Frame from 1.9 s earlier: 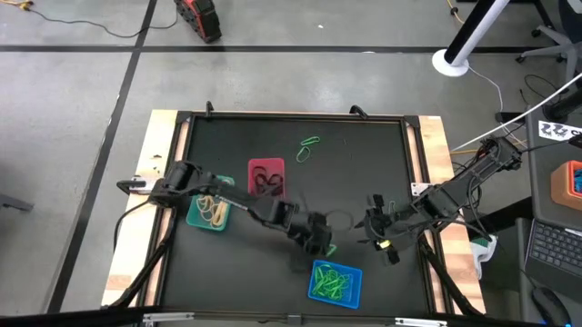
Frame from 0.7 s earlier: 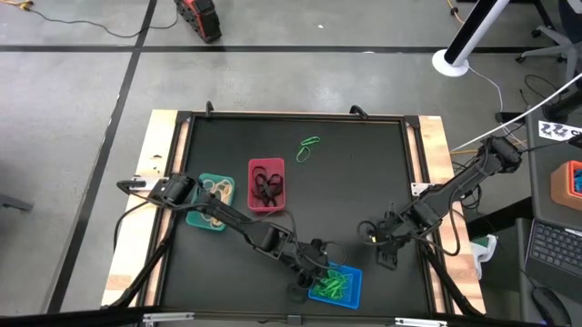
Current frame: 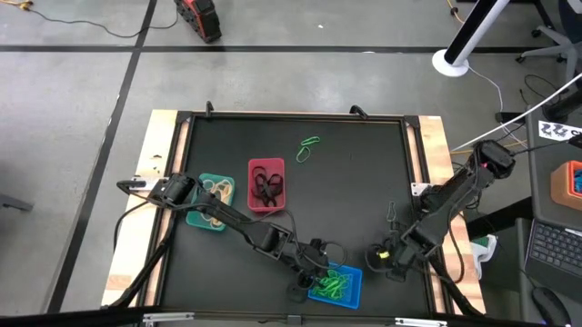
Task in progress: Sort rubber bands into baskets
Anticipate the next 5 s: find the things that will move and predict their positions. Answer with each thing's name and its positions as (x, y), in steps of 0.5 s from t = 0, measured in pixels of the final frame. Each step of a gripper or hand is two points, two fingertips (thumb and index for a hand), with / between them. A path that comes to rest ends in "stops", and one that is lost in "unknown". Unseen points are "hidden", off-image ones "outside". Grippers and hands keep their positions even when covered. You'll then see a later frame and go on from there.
thin green rubber band: (402, 231) (402, 231) (401, 233) (370, 257) (351, 278) (347, 288) (346, 289) (346, 290) hidden (346, 290) (346, 290)
left gripper: (324, 273)/(317, 282) (324, 273)/(317, 282) (324, 273)/(317, 282) (330, 268)/(323, 277) (337, 247)/(333, 258) (340, 214)/(339, 225) (334, 183)/(334, 194) (321, 159)/(322, 169) (308, 150)/(310, 161) stops
right gripper: (396, 231)/(401, 240) (400, 235)/(403, 238) (400, 239)/(402, 241) (374, 265)/(376, 266) (355, 285)/(356, 287) (350, 293)/(351, 296) (347, 290)/(349, 297) (344, 285)/(348, 295) (345, 281)/(349, 292) stops

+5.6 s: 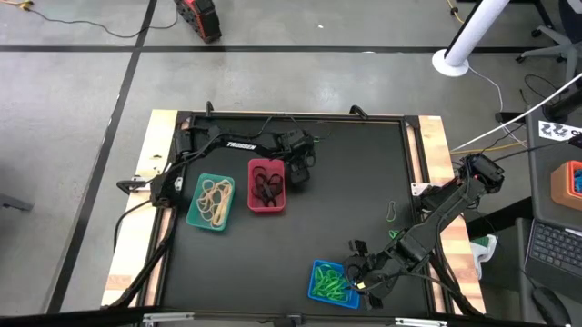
left gripper: (305, 150)/(306, 160) (305, 153)/(306, 158) (306, 154)/(307, 156) (306, 152)/(307, 158) (307, 151)/(308, 160) (305, 149)/(307, 159) (304, 146)/(307, 156) (304, 148)/(307, 154) (306, 158)/(306, 160) (313, 187)/(313, 189) (320, 216)/(319, 218)
right gripper: (347, 278)/(352, 289) (347, 278)/(352, 289) (347, 278)/(352, 289) (347, 278)/(352, 289) (347, 278)/(352, 289) (347, 278)/(352, 289) (347, 278)/(352, 289) (347, 278)/(352, 289) (349, 275)/(354, 286) (355, 264)/(361, 274) (362, 253)/(368, 263)

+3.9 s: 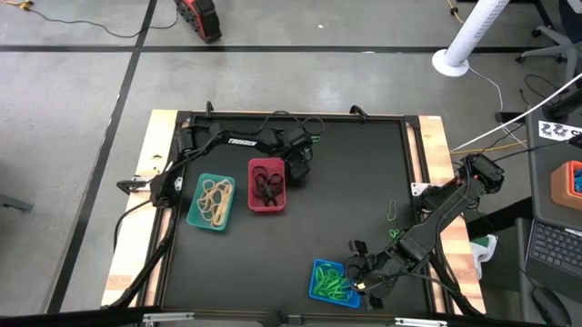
green rubber band: hidden hidden hidden (335, 243) (334, 278) stops
twisted green rubber band: (394, 238) hidden hidden hidden hidden hidden hidden hidden hidden (356, 253) (352, 261)
left gripper: (304, 150)/(305, 152) (311, 179)/(311, 181) (318, 209)/(317, 210) (326, 238)/(324, 240) (327, 273)/(326, 275) (327, 274)/(322, 280) (327, 274)/(320, 282) (327, 274)/(320, 282) (327, 273)/(320, 281) (334, 258)/(328, 267) (331, 224)/(328, 234)
right gripper: (347, 278)/(352, 289) (354, 267)/(359, 277) (360, 256)/(366, 266) (366, 244)/(373, 254) (376, 231)/(383, 240) (385, 234)/(392, 242) (390, 236)/(395, 242) (392, 238)/(394, 241) (386, 242)/(388, 244) (366, 251)/(367, 252) (357, 260)/(359, 264)

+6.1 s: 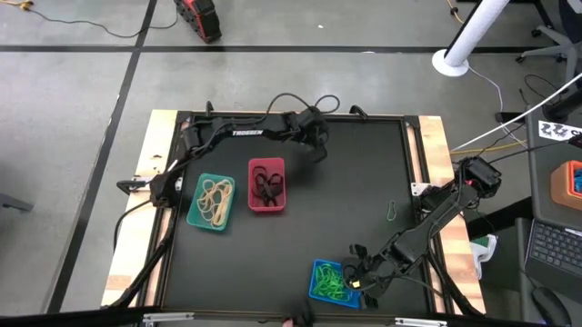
left gripper: (319, 142)/(322, 152) (315, 140)/(319, 149) (312, 138)/(315, 146) (309, 137)/(313, 145) stops
human hand: (292, 325)/(290, 320) (285, 324)/(283, 318) (278, 324)/(276, 317) (274, 322)/(273, 313) (273, 320)/(274, 310) stops

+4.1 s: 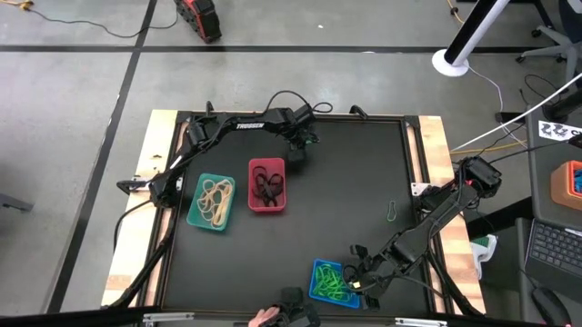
human hand: (276, 319)/(278, 309) (274, 318)/(276, 308) (273, 318)/(274, 308) (271, 322)/(271, 312) outside outside outside outside outside (264, 316)/(259, 305) (263, 315)/(258, 303)

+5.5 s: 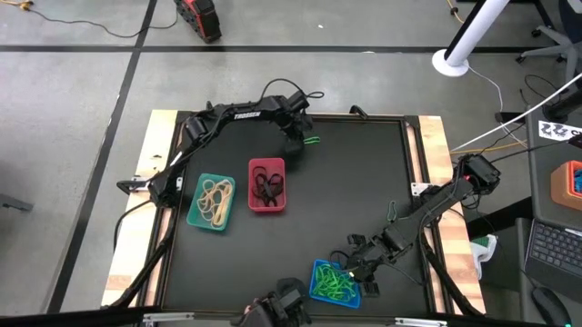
right gripper: (344, 269)/(348, 280) (343, 269)/(348, 280) (343, 268)/(348, 279) (345, 269)/(349, 280) (346, 258)/(350, 269) (346, 249)/(351, 260) stops
human hand: (261, 312)/(257, 301) outside outside outside outside (276, 306)/(281, 293) (276, 305)/(280, 293) (277, 304)/(284, 292) (272, 302)/(273, 289) (267, 301)/(266, 287) (258, 301)/(255, 288)

